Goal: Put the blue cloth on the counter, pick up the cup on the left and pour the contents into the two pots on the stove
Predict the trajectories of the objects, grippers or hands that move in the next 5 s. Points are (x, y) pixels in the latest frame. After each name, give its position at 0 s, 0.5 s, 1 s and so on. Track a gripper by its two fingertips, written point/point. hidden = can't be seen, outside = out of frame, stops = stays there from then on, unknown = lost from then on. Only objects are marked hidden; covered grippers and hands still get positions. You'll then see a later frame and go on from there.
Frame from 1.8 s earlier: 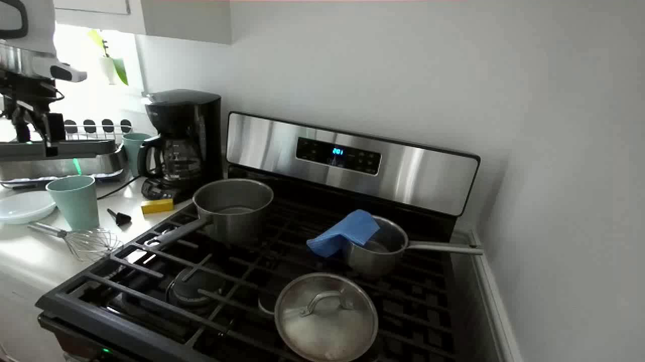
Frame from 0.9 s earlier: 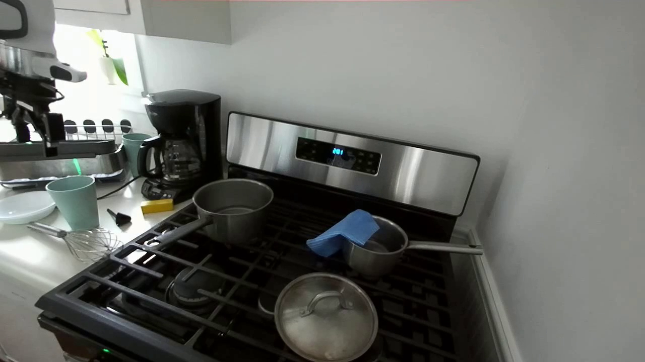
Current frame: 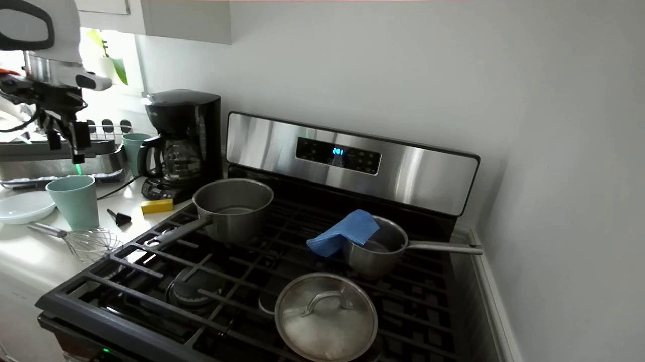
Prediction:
blue cloth: (344, 232) (344, 232) (344, 232) (344, 232) (344, 232) (344, 232) (344, 232) (344, 232) (344, 232) (345, 232) (346, 215)
gripper: (78, 162)/(57, 149) (144, 163)/(121, 158) (184, 160)/(162, 155) (212, 161)/(190, 157) (279, 177)/(254, 173) (321, 197)/(292, 191) (343, 221)/(313, 212) (337, 239)/(317, 225) (332, 248)/(320, 236) (330, 243)/(327, 239) (333, 224)/(332, 223)

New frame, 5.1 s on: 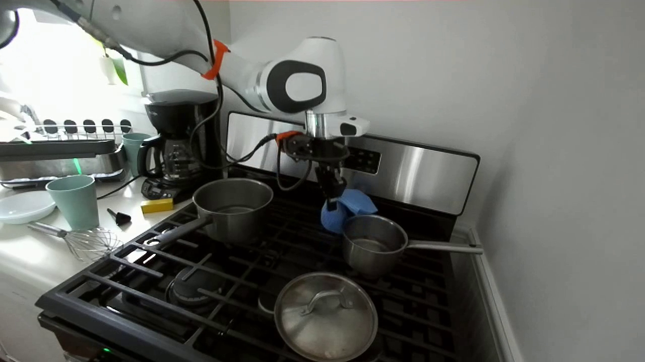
blue cloth: (346, 209) (290, 185) (234, 161) (168, 160) (168, 163) (156, 176) (144, 190) (138, 205) (143, 211) (148, 216) (148, 216)
gripper: (333, 211)/(332, 211) (303, 166)/(302, 166) (229, 157)/(228, 157) (165, 154)/(164, 153) (164, 158)/(163, 157) (141, 176)/(140, 176) (128, 188)/(127, 187) (129, 190)/(120, 184) (123, 180)/(101, 163) (126, 178)/(93, 160) (120, 189)/(80, 175)

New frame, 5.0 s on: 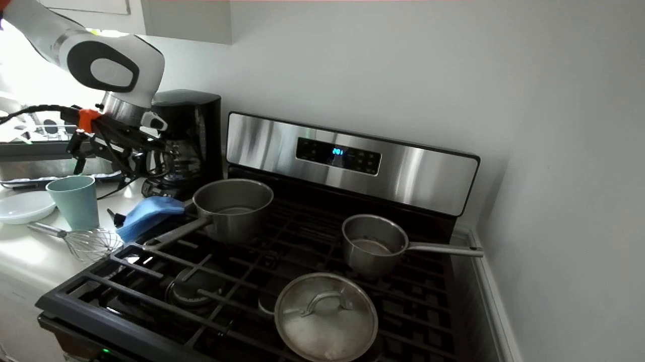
mint green cup: (76, 202) (76, 202) (79, 202) (84, 201) (102, 181) (127, 164) (155, 148) (193, 144) (234, 147) (252, 155) (258, 153)
gripper: (120, 189)/(80, 175) (119, 195)/(81, 184) (108, 199)/(90, 194) (105, 197)/(103, 196) (119, 181)/(117, 181) (164, 139)/(163, 138) (178, 133)/(176, 133) (207, 129)/(205, 130) (241, 130)/(240, 130) (256, 136)/(255, 137) (260, 135)/(260, 136)

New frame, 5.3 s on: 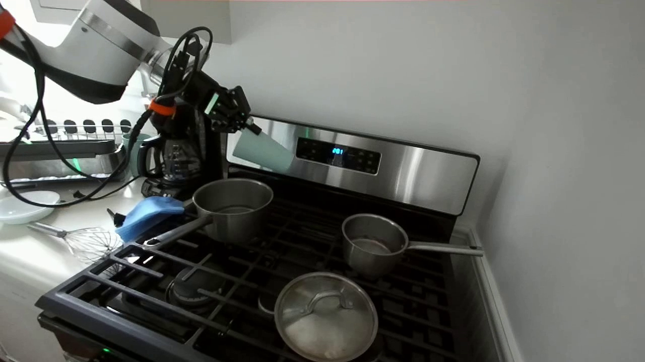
mint green cup: (262, 151) (264, 149) (266, 147) (260, 157) (255, 167) (281, 155) (301, 148) (329, 159) (368, 171) (390, 175) (412, 179)
gripper: (260, 133)/(259, 134) (260, 131)/(259, 132) (262, 127)/(261, 128) (258, 139)/(257, 140) (256, 150)/(255, 151) (281, 138)/(280, 138) (304, 126)/(303, 126) (329, 137)/(328, 138) (374, 160)/(373, 161) (396, 167)/(395, 168) (410, 164)/(409, 164)

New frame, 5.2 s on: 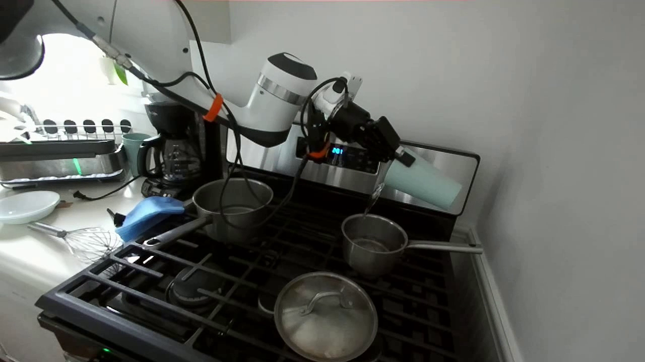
mint green cup: (420, 180) (422, 184) (414, 188) (395, 192) (375, 196) (336, 160) (290, 144) (280, 145) (240, 133) (185, 127) (168, 139)
gripper: (413, 163)/(412, 164) (417, 162)/(416, 163) (411, 170)/(411, 171) (397, 180)/(396, 180) (378, 180)/(377, 180) (347, 141)/(346, 141) (299, 128)/(298, 129) (296, 132)/(294, 132) (259, 115)/(258, 115) (202, 114)/(200, 114) (190, 123)/(189, 123)

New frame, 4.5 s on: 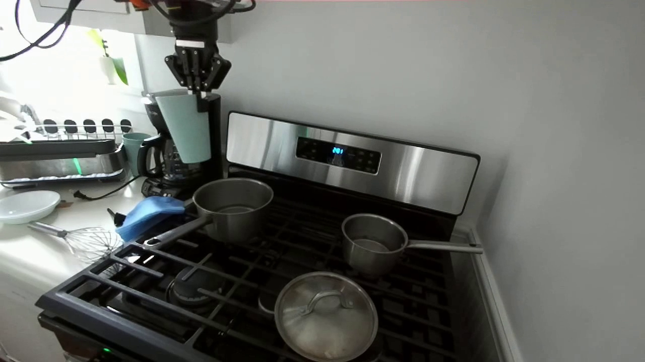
mint green cup: (186, 127) (170, 138) (138, 151) (129, 160) (119, 169) (112, 177) (111, 184) (114, 189) stops
gripper: (205, 113)/(203, 113) (190, 123)/(189, 123) (158, 137)/(156, 137) (141, 156)/(139, 156) (135, 158)/(133, 158) (129, 171)/(128, 171) (127, 177)/(126, 176) (128, 180)/(126, 180) (135, 182)/(119, 179) (137, 182)/(107, 176) (131, 185)/(111, 181)

